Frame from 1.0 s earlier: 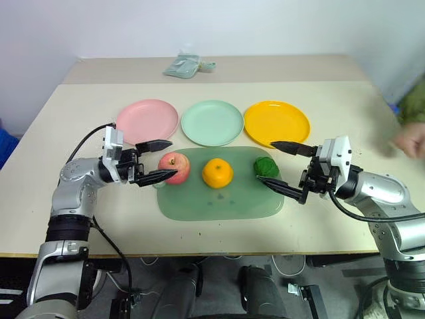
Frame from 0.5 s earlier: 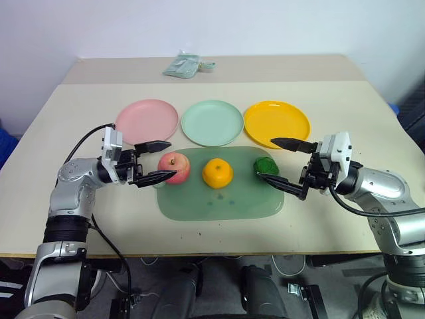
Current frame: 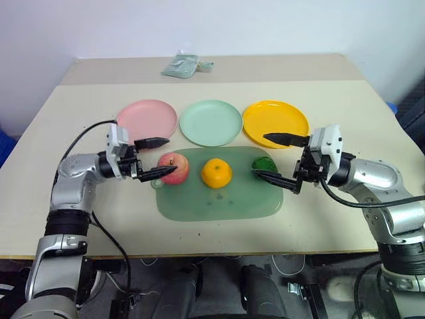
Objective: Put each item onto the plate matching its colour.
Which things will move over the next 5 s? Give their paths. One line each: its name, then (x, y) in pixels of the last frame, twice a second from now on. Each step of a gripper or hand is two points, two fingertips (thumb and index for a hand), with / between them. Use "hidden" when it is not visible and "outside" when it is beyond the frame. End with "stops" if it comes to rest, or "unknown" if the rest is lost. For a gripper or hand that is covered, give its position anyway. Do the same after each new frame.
red apple: (173, 167) (173, 167) (166, 151) (139, 112) (145, 119) (150, 124) (153, 125) stops
left gripper: (170, 140)/(178, 167) (177, 149)/(185, 175) (168, 136)/(178, 154) (136, 102)/(151, 104) (150, 100)/(167, 106) (187, 100)/(200, 125) (190, 131)/(194, 158) (187, 138)/(192, 165) (181, 143)/(185, 171) (176, 148)/(180, 176) (176, 151)/(180, 179)
right gripper: (263, 136)/(252, 170) (257, 141)/(249, 179) (257, 135)/(247, 172) (259, 116)/(243, 150) (257, 110)/(239, 141) (262, 122)/(246, 152) (264, 137)/(251, 165) (250, 133)/(236, 161) (229, 139)/(216, 166) (212, 146)/(200, 171) (216, 155)/(207, 177)
human hand: outside outside outside outside (418, 213)/(412, 223) (417, 212)/(408, 221) outside outside outside (413, 225)/(403, 236) (419, 212)/(415, 222)

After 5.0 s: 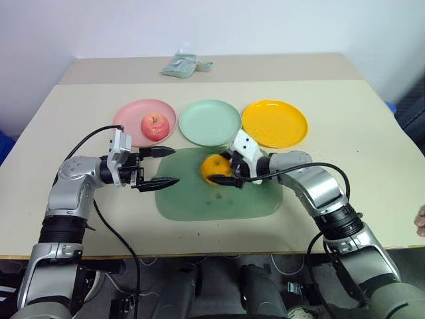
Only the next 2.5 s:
orange: (216, 169) (268, 108) (265, 122) (264, 128) stops
small green cabbage: (266, 168) (261, 167) (261, 167) (261, 167) (253, 149) (205, 118)
left gripper: (176, 151)/(180, 179) (183, 126)/(197, 152) (183, 135)/(193, 161) (185, 146)/(188, 173) (179, 138)/(186, 165) (162, 129)/(181, 146)
right gripper: (216, 155)/(207, 177) (272, 98)/(256, 108) (268, 118)/(251, 130) (260, 153)/(248, 175) (254, 141)/(240, 160) (207, 113)/(193, 128)
human hand: (419, 212)/(415, 222) (411, 205)/(408, 217) (408, 203)/(406, 214) (410, 205)/(407, 216) stops

